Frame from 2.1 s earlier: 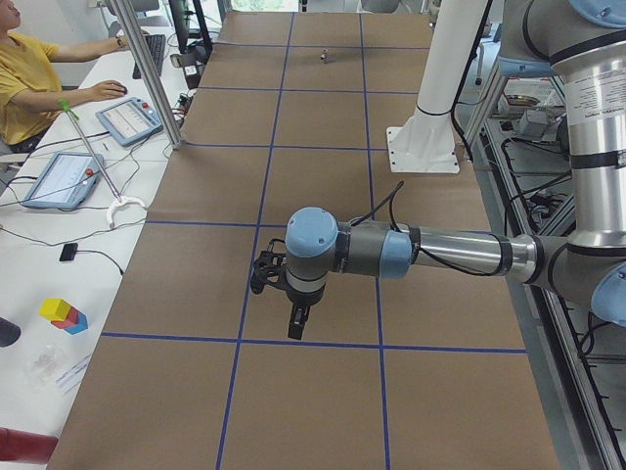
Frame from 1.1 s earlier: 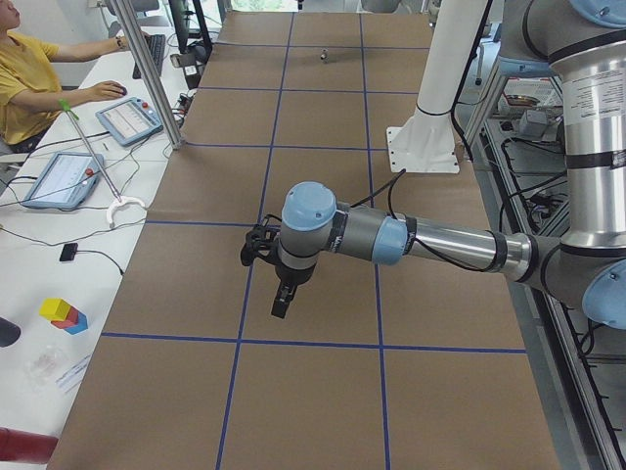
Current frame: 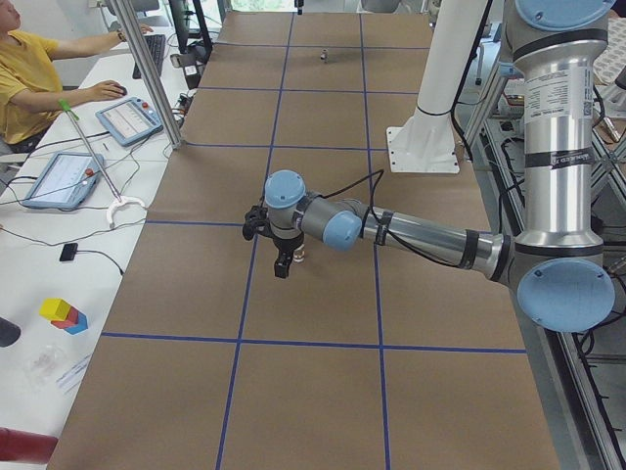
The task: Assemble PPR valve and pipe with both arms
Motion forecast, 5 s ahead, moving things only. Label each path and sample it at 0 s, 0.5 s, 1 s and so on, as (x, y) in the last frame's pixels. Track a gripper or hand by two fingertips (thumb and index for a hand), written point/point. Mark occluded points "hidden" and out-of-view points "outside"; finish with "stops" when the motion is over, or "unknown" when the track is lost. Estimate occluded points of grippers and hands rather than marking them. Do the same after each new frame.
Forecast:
white and brass PPR valve: (298, 251) (298, 251) (298, 251) (298, 251) (298, 250) (298, 249) (297, 248) (290, 223) (290, 191) (294, 158) (298, 138)
hand on the right: (143, 32)/(154, 29) (145, 37)/(157, 34) (148, 41)/(160, 39) (149, 41)/(160, 40) (148, 41)/(159, 40) (146, 42)/(158, 40) (145, 42)/(156, 40) (135, 52)/(141, 56) (130, 56)/(135, 64) stops
robot's left gripper: (285, 274)/(295, 247) (288, 250)/(295, 226) (293, 248)/(299, 225) (293, 256)/(300, 233) (295, 258)/(301, 236) (297, 257)/(301, 240) (298, 254)/(301, 243) (289, 234)/(292, 223) (295, 184)/(296, 175) (301, 152)/(300, 144) (301, 140)/(300, 132)

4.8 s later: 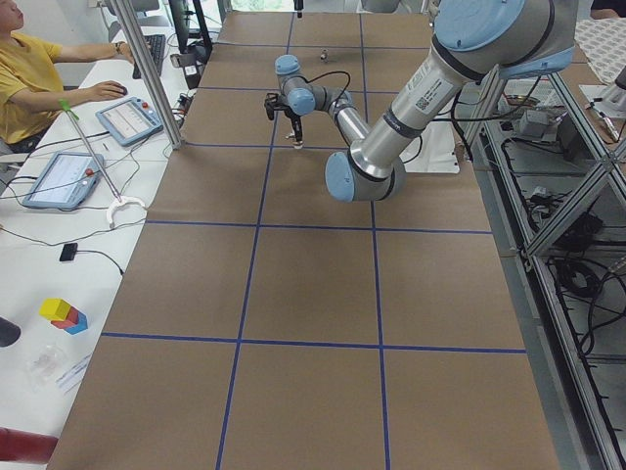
hand on the left: (117, 85)/(127, 89) (117, 85)/(127, 89) (111, 81)/(120, 85) (91, 66)/(99, 73) outside outside outside outside outside outside outside
hand on the right: (130, 56)/(135, 64) (130, 56)/(135, 64) (131, 55)/(137, 61) (133, 51)/(142, 52) (118, 60)/(127, 59) (93, 78)/(101, 76) (68, 94)/(75, 93) stops
robot's left gripper: (299, 142)/(298, 134) (303, 140)/(302, 132) (303, 140)/(302, 133) (303, 141)/(302, 132) (303, 141)/(301, 128) (299, 129)/(297, 113) (306, 138)/(308, 120) (290, 184)/(300, 165) (265, 252)/(286, 229) (266, 267)/(288, 243) (266, 264)/(288, 241)
robot's right gripper: (300, 18)/(296, 12) (300, 18)/(296, 12) (300, 19)/(296, 12) (300, 18)/(296, 12) (300, 18)/(296, 12) (299, 18)/(296, 11) (300, 21)/(298, 14) (305, 33)/(304, 26) (315, 48)/(313, 40) (321, 50)/(318, 41) (323, 53)/(319, 45)

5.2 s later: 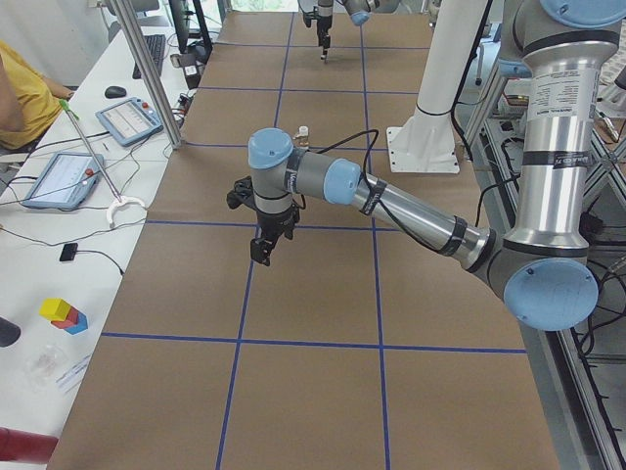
small metal pipe fitting: (324, 55) (324, 55) (324, 55) (324, 55) (323, 55) (314, 55) (307, 58) (303, 65) (300, 72) (299, 92) (299, 111)
hand on the left: outside outside outside outside outside outside outside outside (54, 85)/(59, 90) (33, 65)/(39, 71) (13, 46)/(19, 52)
robot's left gripper: (266, 264)/(288, 240) (266, 264)/(288, 240) (267, 264)/(287, 240) (267, 263)/(287, 239) (267, 264)/(288, 240) (268, 295)/(286, 267) (286, 337)/(294, 301) (297, 335)/(297, 298) stops
robot's right gripper: (324, 55)/(320, 47) (324, 57)/(321, 52) (325, 57)/(322, 52) (324, 56)/(322, 53) (323, 56)/(322, 53) (315, 57)/(314, 55) (304, 55)/(303, 53) (297, 54)/(297, 52) (300, 73)/(301, 70) (299, 100)/(300, 97) (296, 114)/(298, 111)

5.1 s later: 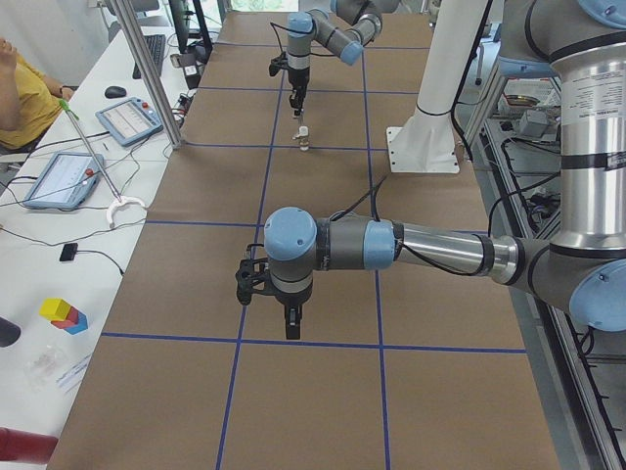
hand on the left: (9, 42)/(16, 49) (5, 37)/(10, 43) (10, 42)/(15, 46) (36, 68)/(41, 73) (61, 92)/(66, 99) (57, 96)/(63, 103) (57, 99)/(63, 105) stops

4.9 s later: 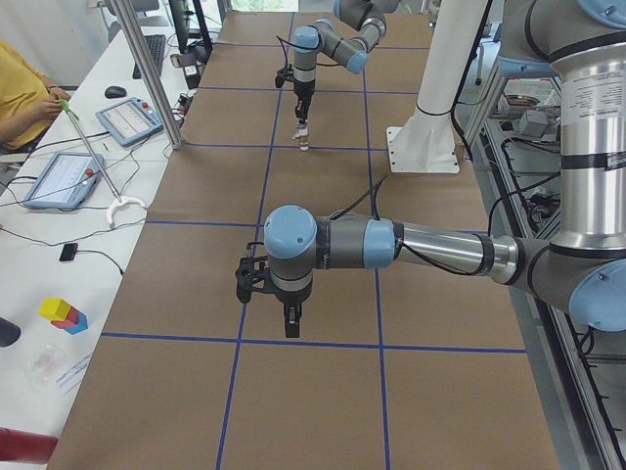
robot's left gripper: (293, 330)/(295, 293) (293, 331)/(295, 294) (294, 331)/(295, 294) (295, 332)/(295, 295) (290, 340)/(292, 303) (290, 348)/(293, 311) (289, 350)/(292, 313) (283, 347)/(289, 310) (285, 348)/(291, 312) (292, 353)/(296, 316) (292, 353)/(296, 316)
robot's right gripper: (301, 124)/(303, 119) (300, 125)/(303, 119) (295, 122)/(300, 111) (278, 100)/(281, 87) (270, 63)/(268, 52) (281, 37)/(276, 27) (296, 20)/(291, 11) (309, 6)/outside (314, 5)/outside stops

